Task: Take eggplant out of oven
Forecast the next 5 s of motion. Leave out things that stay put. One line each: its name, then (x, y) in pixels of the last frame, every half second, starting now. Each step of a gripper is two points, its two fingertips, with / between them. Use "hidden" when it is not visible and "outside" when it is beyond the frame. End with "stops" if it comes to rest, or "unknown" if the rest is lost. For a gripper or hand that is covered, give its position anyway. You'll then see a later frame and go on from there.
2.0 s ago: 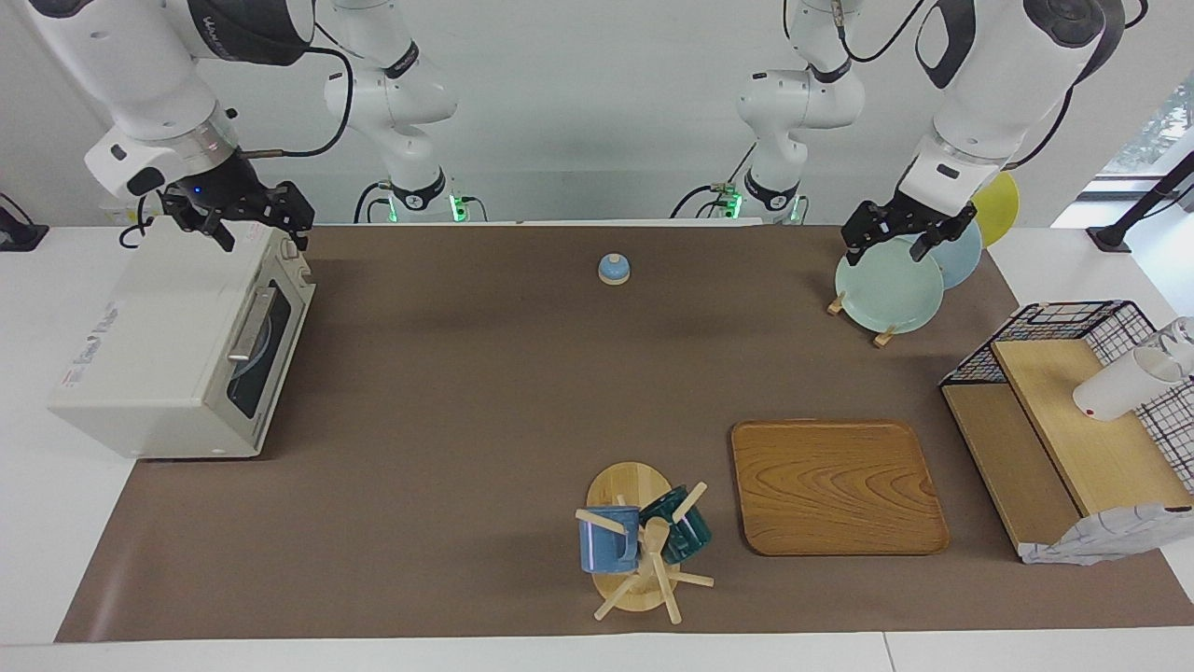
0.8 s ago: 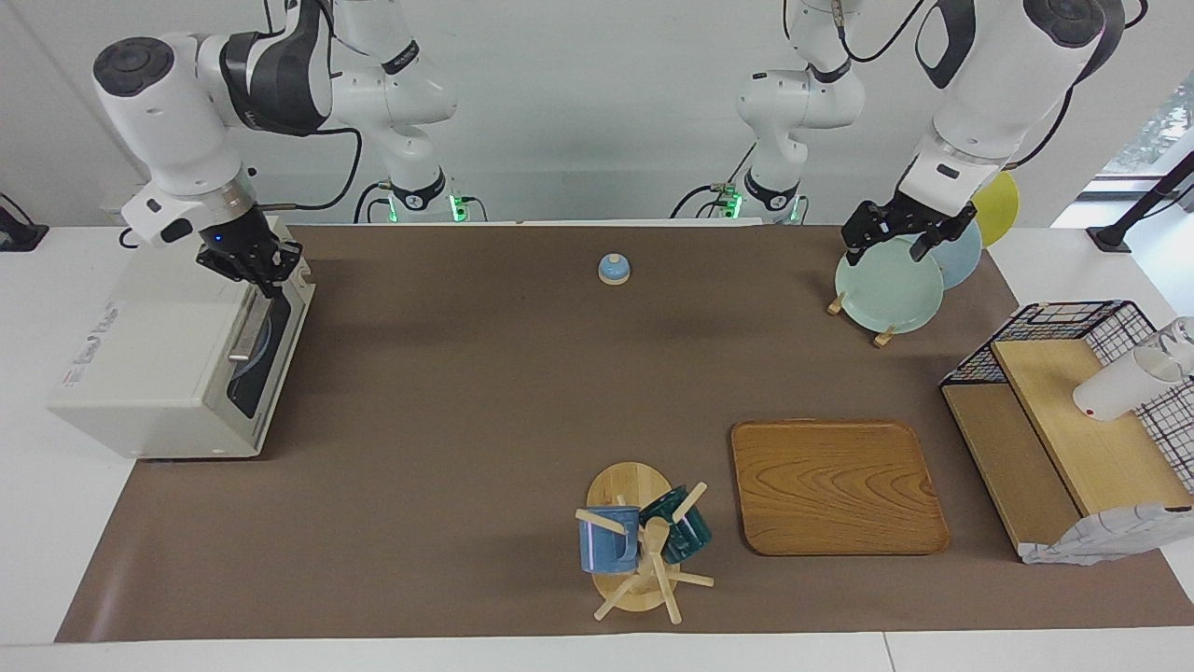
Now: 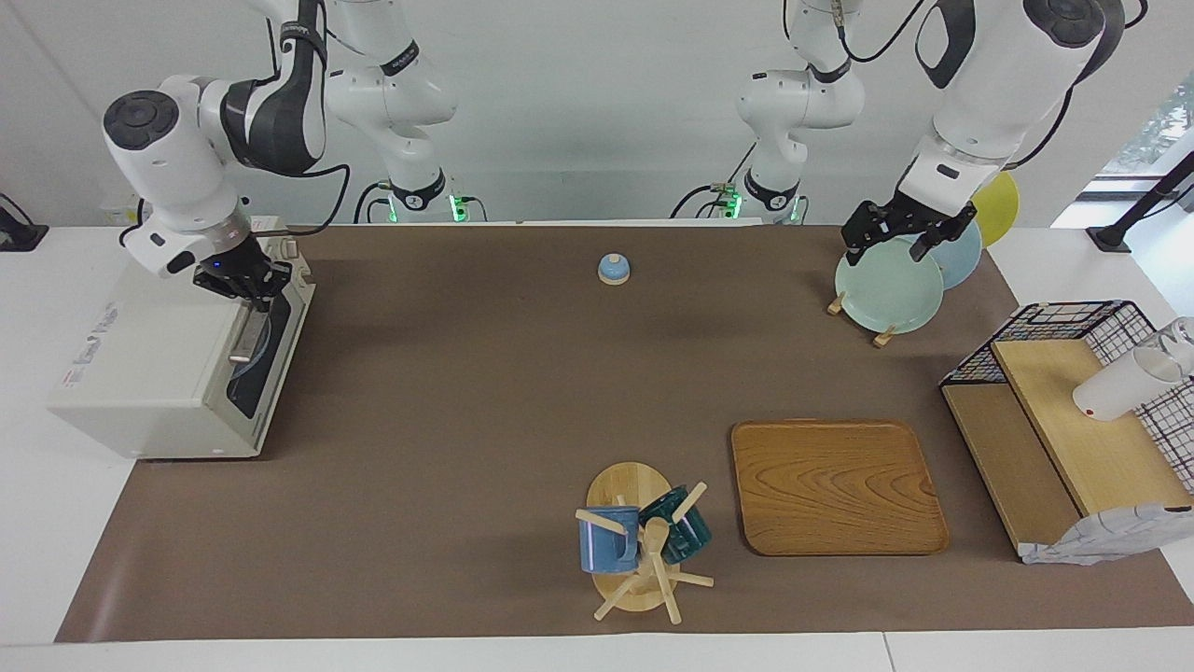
toaster oven door: (265, 349) (301, 366) (322, 375) stops
light blue plate: hidden (244, 343) (258, 343) (269, 345) (272, 345) (273, 345) (285, 343) (392, 338) (548, 320) (594, 336) (599, 343)
dark purple eggplant: hidden (241, 342) (262, 342) (276, 343) (280, 343) (281, 343) (292, 343) (392, 334) (544, 318) (590, 334) (599, 343)
robot's left gripper: (855, 260)/(915, 255) (856, 261)/(915, 255) (863, 261)/(922, 255) (868, 262)/(926, 255) (878, 264)/(935, 255) (881, 265)/(938, 257) (881, 266)/(938, 258) (884, 269)/(942, 261) (886, 272)/(944, 264) (887, 274)/(946, 266) (878, 280)/(937, 273)
robot's right gripper: (264, 307)/(264, 307) (340, 335)/(340, 335) (373, 365)/(374, 365) (394, 362)/(396, 362) (348, 334)/(388, 336) (307, 333)/(346, 334) (331, 338)/(335, 337) (441, 319)/(442, 319) (598, 309)/(599, 309) (647, 327)/(648, 327) (570, 354)/(592, 354)

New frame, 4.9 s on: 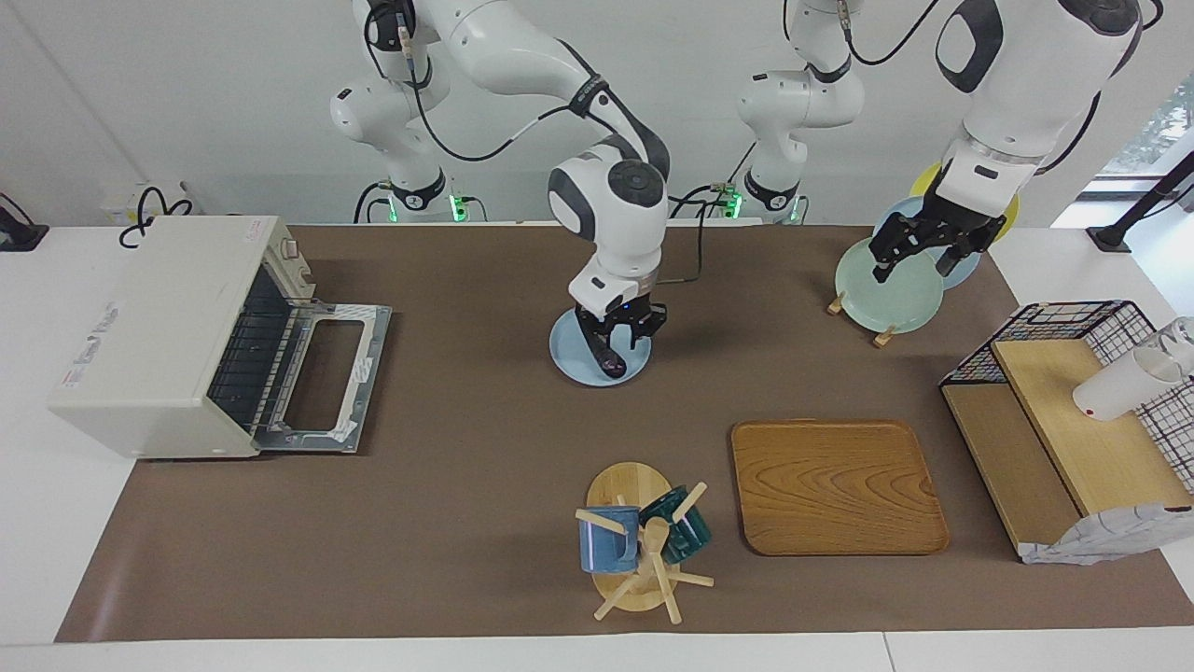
toaster oven door: (325, 377) (325, 377) (325, 377) (325, 377) (309, 368) (277, 354) (265, 349) stops
dark purple eggplant: (599, 343) (599, 343) (599, 343) (599, 343) (599, 344) (626, 353) (751, 386) (811, 451) (832, 483) stops
robot's left gripper: (883, 278)/(942, 270) (820, 293)/(877, 289) (662, 321)/(711, 307) (574, 336)/(615, 321) (580, 351)/(612, 337) (595, 352)/(607, 347) (734, 380)/(749, 376) (817, 446)/(832, 443) (820, 474)/(835, 472) (837, 458)/(888, 449) (895, 332)/(953, 323)
robot's right gripper: (602, 348)/(625, 349) (452, 363)/(462, 363) (403, 374)/(412, 374) (380, 372)/(387, 371) (354, 346)/(362, 345) (248, 271)/(266, 269) (191, 212)/(258, 206) (204, 218)/(278, 210) (210, 214)/(283, 208) (221, 217)/(293, 215) (221, 220)/(293, 218)

